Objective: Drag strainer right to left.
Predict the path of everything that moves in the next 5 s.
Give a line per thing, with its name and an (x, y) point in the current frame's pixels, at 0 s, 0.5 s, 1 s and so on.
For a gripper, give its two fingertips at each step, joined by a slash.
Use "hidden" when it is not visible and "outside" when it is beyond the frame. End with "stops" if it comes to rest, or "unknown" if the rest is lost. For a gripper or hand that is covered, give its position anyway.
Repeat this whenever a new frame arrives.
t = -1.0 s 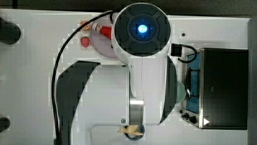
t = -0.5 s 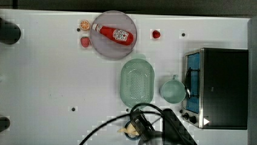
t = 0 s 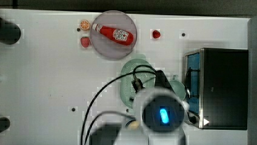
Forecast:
green oval strainer: (137, 83) (137, 83) (134, 84) (130, 86) (122, 87) (108, 88) (94, 89) (81, 88) (72, 87) (62, 87) (57, 87)
gripper: (149, 110)/(138, 88) (139, 109)/(133, 92) (131, 92)/(128, 75) (122, 99)/(120, 83) (117, 97)/(115, 81) (102, 97)/(101, 80) (85, 99)/(84, 83) (71, 97)/(71, 81) (60, 95)/(59, 79) (53, 95)/(53, 79) (45, 94)/(47, 78)

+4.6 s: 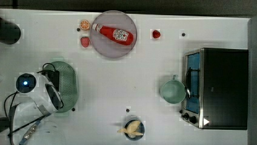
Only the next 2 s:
green oval strainer: (60, 87) (56, 87) (53, 87) hidden (53, 87)
gripper: (51, 95)/(51, 79) (49, 96)/(49, 80) (59, 88)/(54, 70) (126, 66)/(111, 39) (207, 88)/(195, 60)

